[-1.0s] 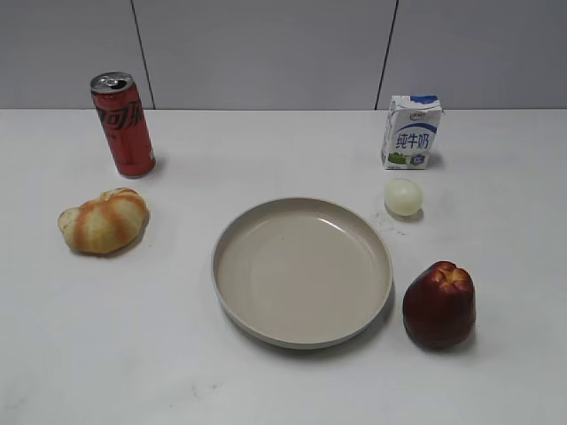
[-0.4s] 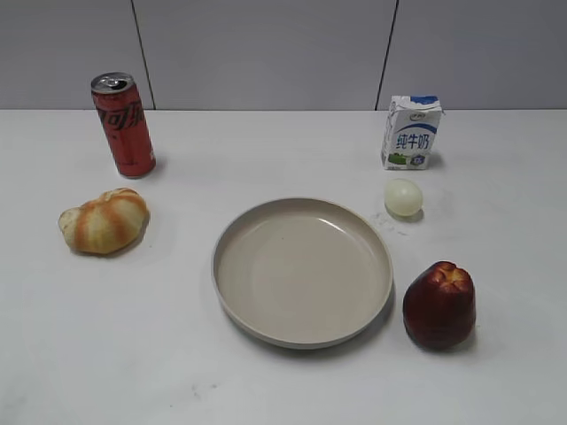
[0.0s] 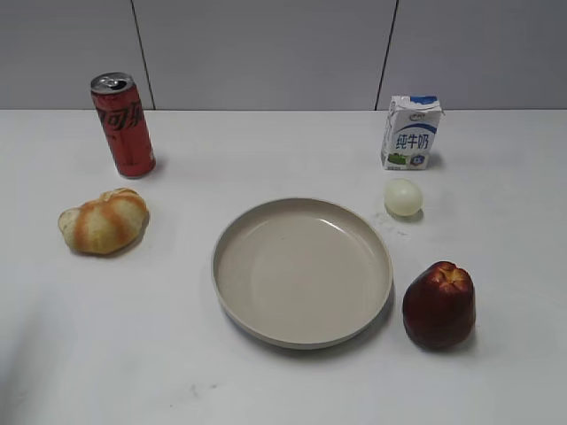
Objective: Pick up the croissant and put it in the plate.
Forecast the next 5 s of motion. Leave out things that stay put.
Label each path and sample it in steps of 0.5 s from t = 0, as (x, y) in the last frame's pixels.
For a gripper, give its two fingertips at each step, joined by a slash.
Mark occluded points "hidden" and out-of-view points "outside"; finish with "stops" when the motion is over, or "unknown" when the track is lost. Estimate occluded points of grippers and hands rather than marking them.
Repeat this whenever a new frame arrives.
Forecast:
orange-striped croissant: (104, 221) (104, 221) (127, 202) (157, 178) (202, 183) (291, 274) (296, 275) stops
robot's left gripper: outside (59, 154)/(88, 185) (94, 212)/(116, 237) (108, 219)/(113, 225) (221, 182)/(224, 193) (281, 275)/(282, 294) (253, 138)/(271, 178) outside outside outside outside

